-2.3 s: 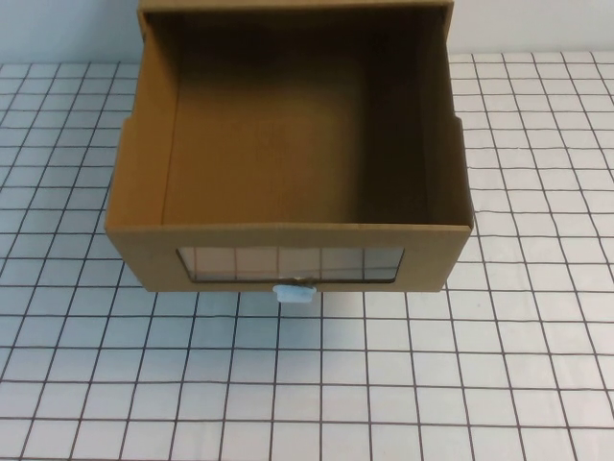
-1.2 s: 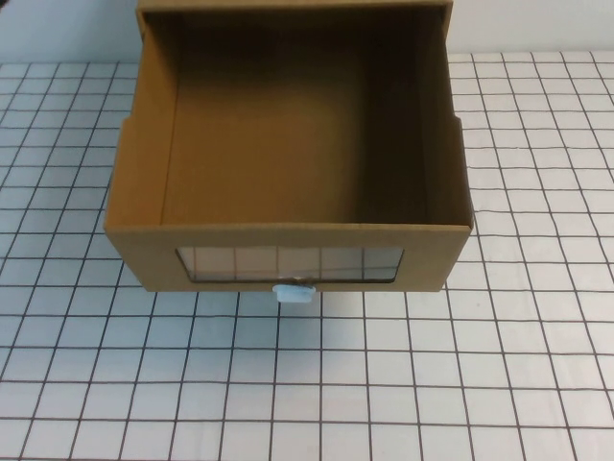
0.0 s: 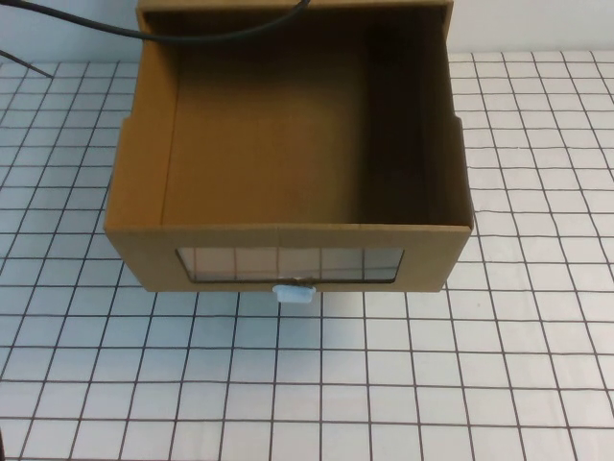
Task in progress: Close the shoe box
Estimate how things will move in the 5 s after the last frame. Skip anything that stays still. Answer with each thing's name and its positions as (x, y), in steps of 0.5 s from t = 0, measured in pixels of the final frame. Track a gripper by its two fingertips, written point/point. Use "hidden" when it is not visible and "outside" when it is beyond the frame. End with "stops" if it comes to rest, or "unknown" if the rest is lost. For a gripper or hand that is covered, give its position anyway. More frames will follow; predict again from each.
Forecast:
brown cardboard shoe box drawer: (291, 154) (291, 154) (291, 154) (291, 154) (291, 154) (291, 154) (287, 132) (291, 100) (297, 83) (297, 75) (296, 68)
robot's right gripper: outside outside (579, 386)/(579, 386) (474, 343)/(474, 343) (264, 439)/(264, 439) (220, 346)/(220, 346) (245, 273)/(245, 273) (241, 161)/(241, 161) (250, 108)/(250, 108) (234, 158)/(234, 158) (290, 59)/(290, 59)

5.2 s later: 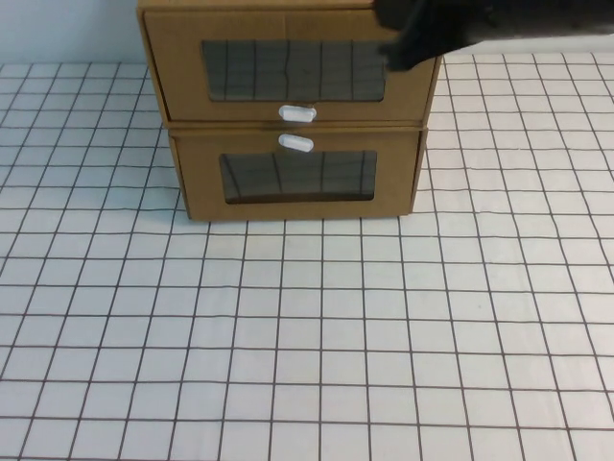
robot's right gripper: (396, 19)/(396, 19) outside outside outside outside outside outside outside outside stops

